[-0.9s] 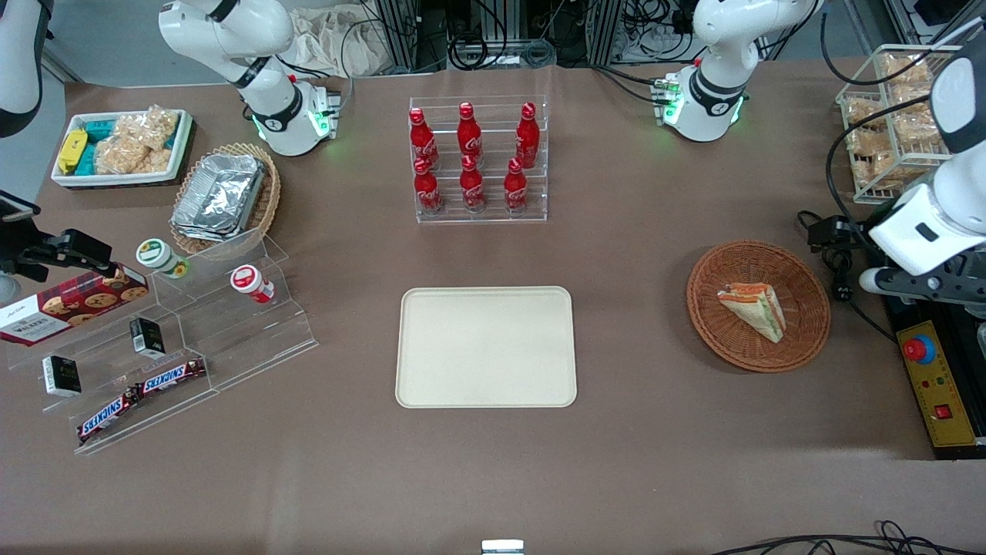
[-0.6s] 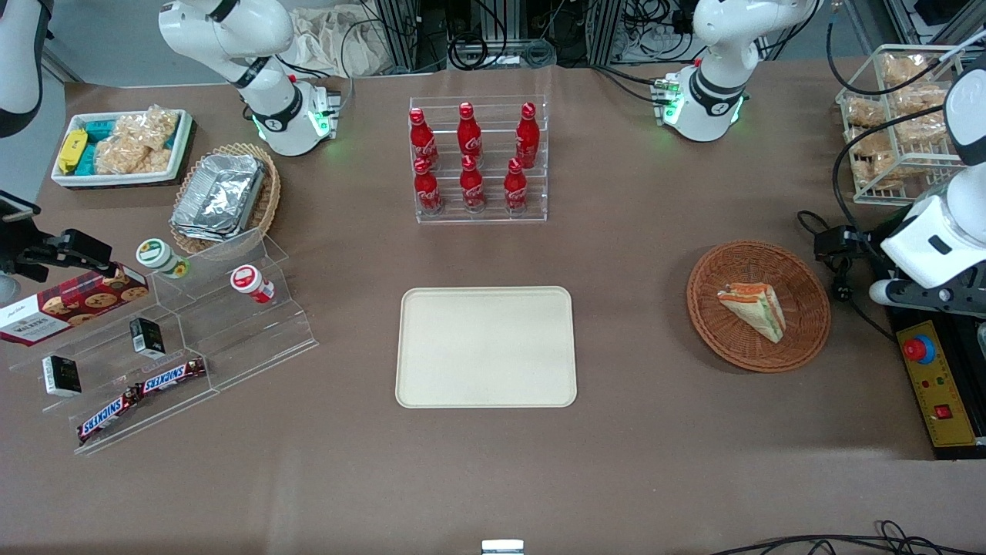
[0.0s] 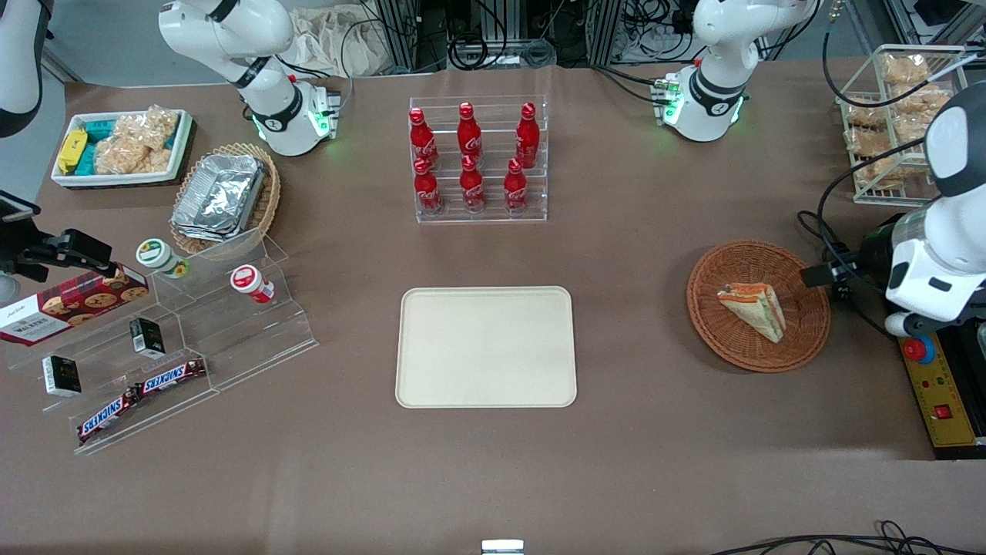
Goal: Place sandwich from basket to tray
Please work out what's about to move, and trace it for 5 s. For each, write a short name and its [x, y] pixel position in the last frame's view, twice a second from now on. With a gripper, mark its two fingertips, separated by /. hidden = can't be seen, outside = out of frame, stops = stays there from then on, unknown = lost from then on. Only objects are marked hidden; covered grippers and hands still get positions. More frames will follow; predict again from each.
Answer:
wrapped triangular sandwich: [755, 308] [755, 308] [755, 308] [754, 309] [754, 309] [756, 310] [777, 312] [711, 321] [590, 348] [536, 359] [535, 358]
gripper: [807, 287]/[857, 268] [785, 317]/[818, 287] [770, 328]/[786, 292] [761, 329]/[775, 293] [755, 328]/[769, 297] [758, 322]/[763, 310] [786, 320]/[789, 313] [704, 320]/[710, 315] [578, 333]/[586, 331] [528, 351]/[535, 350] [526, 351]/[553, 348]

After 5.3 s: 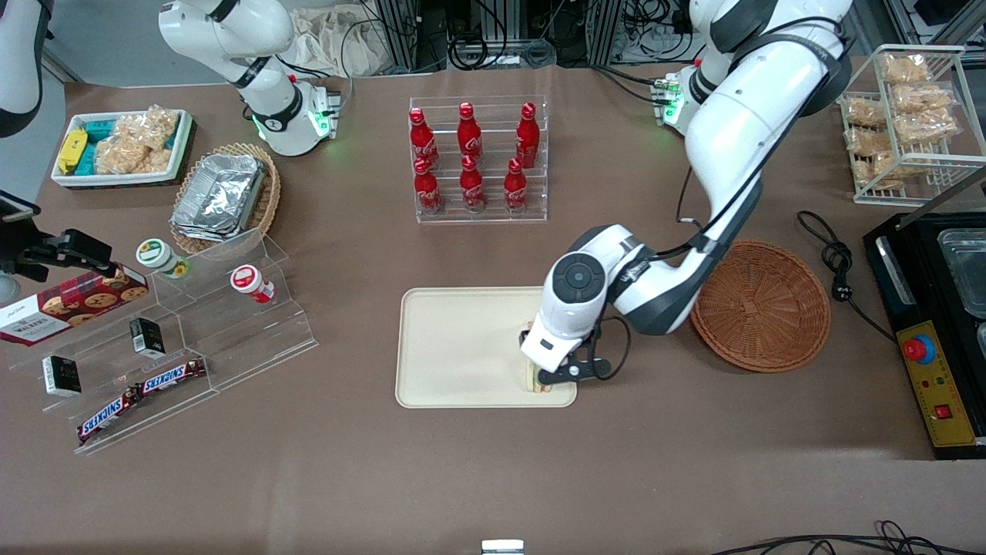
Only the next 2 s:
gripper: [536, 356]/[577, 348] [595, 361]/[643, 348] [679, 335]/[731, 321] [713, 324]/[766, 313] [774, 278]/[830, 278]

